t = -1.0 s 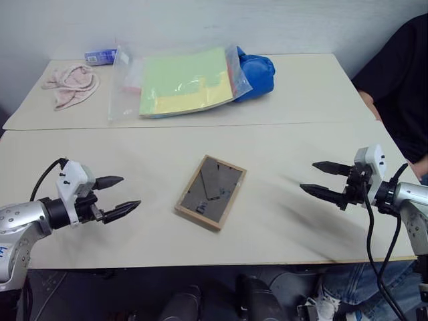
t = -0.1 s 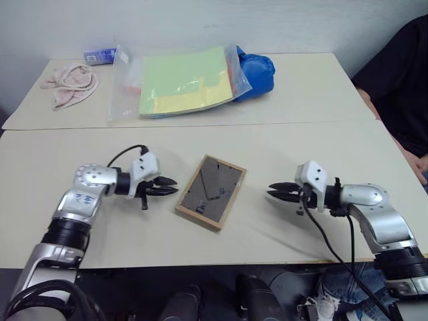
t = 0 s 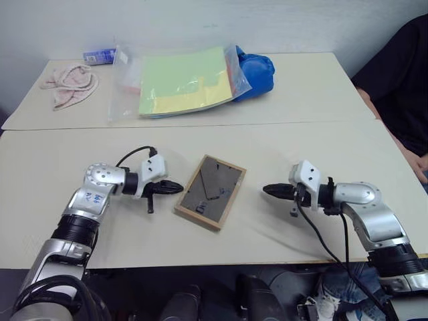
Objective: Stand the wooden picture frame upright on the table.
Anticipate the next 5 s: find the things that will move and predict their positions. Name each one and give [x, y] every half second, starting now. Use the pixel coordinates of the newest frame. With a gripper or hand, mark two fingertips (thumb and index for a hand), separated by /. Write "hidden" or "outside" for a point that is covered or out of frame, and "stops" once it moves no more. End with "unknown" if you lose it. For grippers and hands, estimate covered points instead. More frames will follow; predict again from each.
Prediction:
wooden picture frame: [211, 192] [223, 199] [222, 199] [219, 195] [219, 188] [222, 170] [223, 167] [213, 161] [221, 144] [226, 128] [227, 122]
left gripper: [183, 187]/[183, 189] [197, 210]/[197, 212] [189, 213]/[187, 213] [216, 208]/[213, 213] [217, 203]/[213, 207] [218, 191]/[215, 195] [217, 187]/[214, 191] [207, 181]/[205, 185] [191, 171]/[195, 183] [167, 162]/[179, 183] [146, 153]/[167, 181]
right gripper: [263, 188]/[263, 189] [245, 180]/[245, 181] [253, 199]/[253, 201] [241, 205]/[241, 207] [244, 201]/[244, 203] [232, 152]/[225, 175] [233, 154]/[230, 183] [263, 136]/[261, 168] [244, 141]/[243, 162] [239, 141]/[234, 155] [232, 147]/[225, 155]
person's hand: [425, 170]/[427, 183] [425, 169]/[427, 183] [425, 169]/[427, 183] outside outside outside outside [425, 167]/[427, 181] [416, 160]/[419, 174] [410, 156]/[414, 170] [412, 158]/[416, 173]

